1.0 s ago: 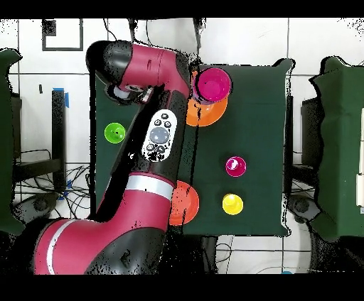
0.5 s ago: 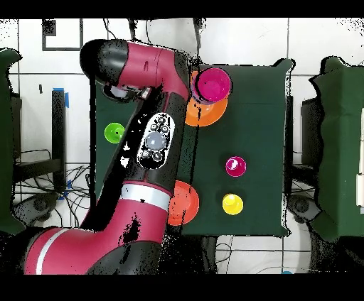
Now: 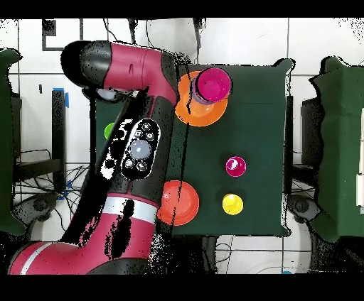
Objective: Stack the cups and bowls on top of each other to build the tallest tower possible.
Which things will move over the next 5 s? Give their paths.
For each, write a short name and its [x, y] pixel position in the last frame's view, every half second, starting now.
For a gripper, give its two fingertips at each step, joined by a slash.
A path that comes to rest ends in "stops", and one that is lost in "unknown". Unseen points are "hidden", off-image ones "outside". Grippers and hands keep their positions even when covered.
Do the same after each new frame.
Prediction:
gripper: [129, 88]/[140, 93] [123, 91]/[135, 96] [132, 92]/[143, 97] [132, 95]/[144, 100] [133, 97]/[144, 102] [134, 100]/[145, 105] [129, 103]/[140, 107] [126, 106]/[137, 110] [129, 111]/[140, 115] stops

